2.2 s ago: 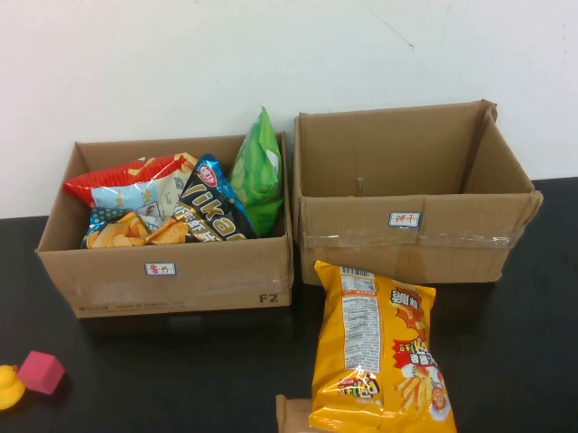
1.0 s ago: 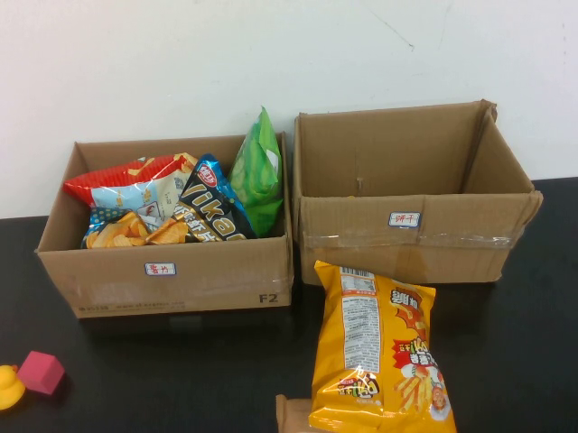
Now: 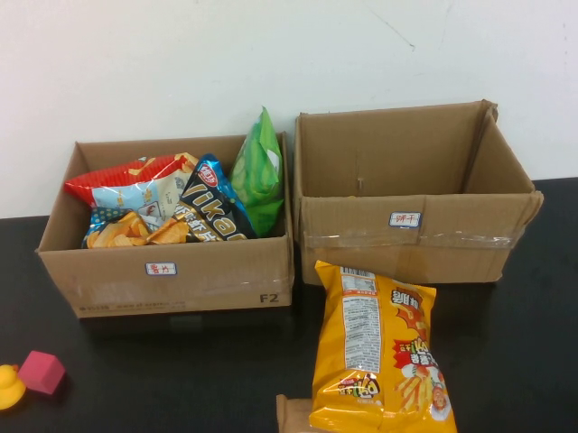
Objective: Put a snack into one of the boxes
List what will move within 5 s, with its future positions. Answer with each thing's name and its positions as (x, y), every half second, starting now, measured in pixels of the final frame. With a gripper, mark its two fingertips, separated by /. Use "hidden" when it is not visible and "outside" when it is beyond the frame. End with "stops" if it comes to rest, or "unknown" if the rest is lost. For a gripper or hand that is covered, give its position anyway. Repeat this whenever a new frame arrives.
yellow chip bag: (379, 354) (379, 354) (379, 354) (379, 354) (379, 354) (379, 354) (391, 341) (377, 310) (260, 212) (152, 122) (150, 134)
black robot gripper: outside outside (483, 430)/(515, 293) (384, 430)/(387, 325) (364, 431)/(363, 339) (343, 431)/(340, 354) (357, 413)/(364, 330) (349, 373)/(363, 289) (250, 253)/(259, 179) (157, 142)/(164, 81) (163, 135)/(164, 96)

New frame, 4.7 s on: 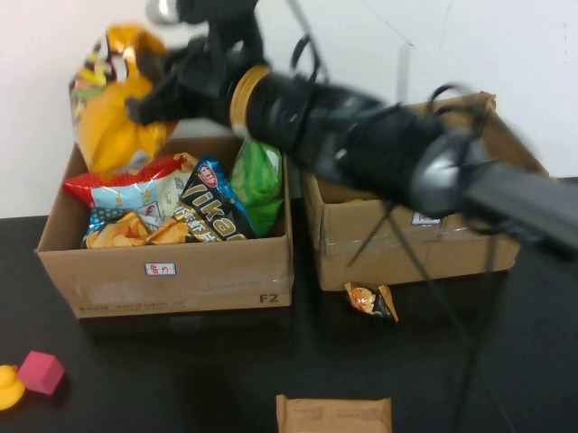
yellow chip bag: (124, 99) (168, 158) (186, 177) stops
black robot gripper: (129, 111)/(140, 61) (186, 152)/(181, 119) (211, 72)/(204, 27) (260, 39)/(255, 12) (366, 20)/(357, 2) (483, 44)/(477, 32) (408, 254)/(396, 219) (370, 372)/(336, 368) (355, 393)/(332, 381) (341, 415)/(328, 394) (335, 431)/(331, 414)

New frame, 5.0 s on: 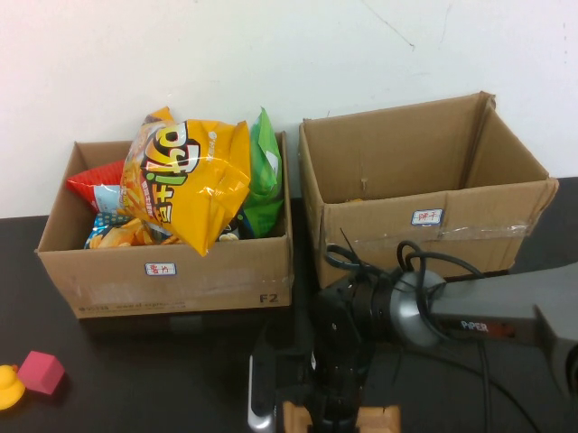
flat brown snack packet: (341, 428) (371, 237) (410, 115) (369, 198) stops
small orange and black snack packet: hidden (371, 301) (371, 301) (371, 301) (371, 301) (371, 301) (371, 301) (371, 301) (398, 264) (425, 227) hidden
black robot gripper: (335, 431)/(331, 414) (361, 277)/(344, 242) (378, 133)/(378, 102) (426, 78)/(441, 38) (406, 223)/(406, 185) (387, 280)/(383, 242) (367, 337)/(359, 299) (357, 341)/(362, 302) (393, 296)/(390, 267) (429, 251)/(417, 231) outside

